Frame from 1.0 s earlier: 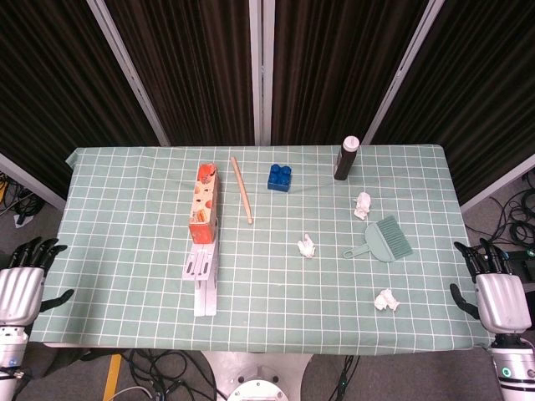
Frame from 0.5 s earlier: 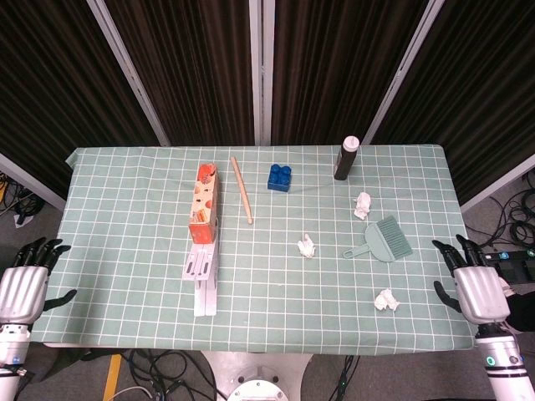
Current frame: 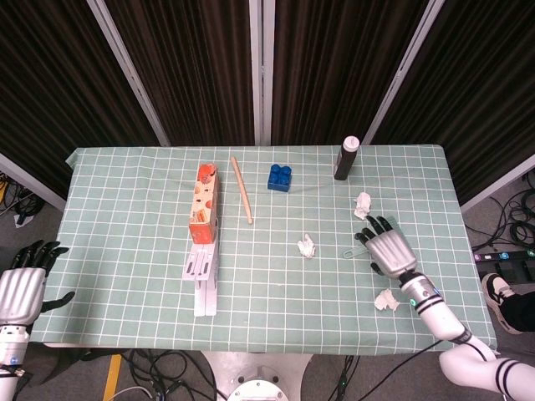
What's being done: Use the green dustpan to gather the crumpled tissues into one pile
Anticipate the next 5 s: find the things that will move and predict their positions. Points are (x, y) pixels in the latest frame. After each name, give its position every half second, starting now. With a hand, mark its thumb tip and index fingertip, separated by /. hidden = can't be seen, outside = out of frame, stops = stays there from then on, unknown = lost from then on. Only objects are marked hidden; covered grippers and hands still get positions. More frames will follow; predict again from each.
green dustpan brush: (382, 240) (382, 240) (382, 240) (385, 236) (392, 220) (360, 213) (322, 239) (353, 241) (408, 295) (380, 283) (334, 253)
crumpled white tissue: (362, 206) (362, 206) (362, 206) (362, 206) (362, 206) hidden hidden (311, 238) stops
crumpled white tissue: (386, 300) (386, 300) (386, 300) (386, 300) (386, 300) (386, 300) (386, 300) (386, 300) (386, 300) (374, 295) (327, 261)
left robot hand: (74, 293)/(69, 249) (74, 295)/(67, 251) (73, 297)/(68, 252) (73, 298)/(67, 253) (73, 299)/(68, 255) (71, 302)/(65, 256) (78, 299)/(73, 253) (81, 299)/(77, 254) stops
right robot hand: (372, 264)/(355, 236) (360, 260)/(344, 237) (358, 260)/(344, 238) (360, 254)/(348, 235) (369, 229)/(363, 217) (341, 213)/(337, 201) (307, 243)/(302, 232) (344, 242)/(339, 230) (399, 286)/(399, 273) (366, 280)/(368, 267) (319, 249)/(320, 238)

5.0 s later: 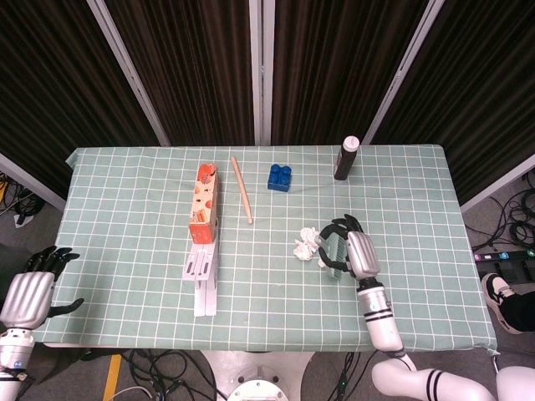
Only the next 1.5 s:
green dustpan brush: (334, 253) (337, 240) (395, 241) (396, 245)
crumpled white tissue: (327, 261) (313, 251) stops
right robot hand: (319, 249)/(320, 238) (320, 237)/(320, 226) (367, 247)/(363, 234) (377, 254)/(369, 240)

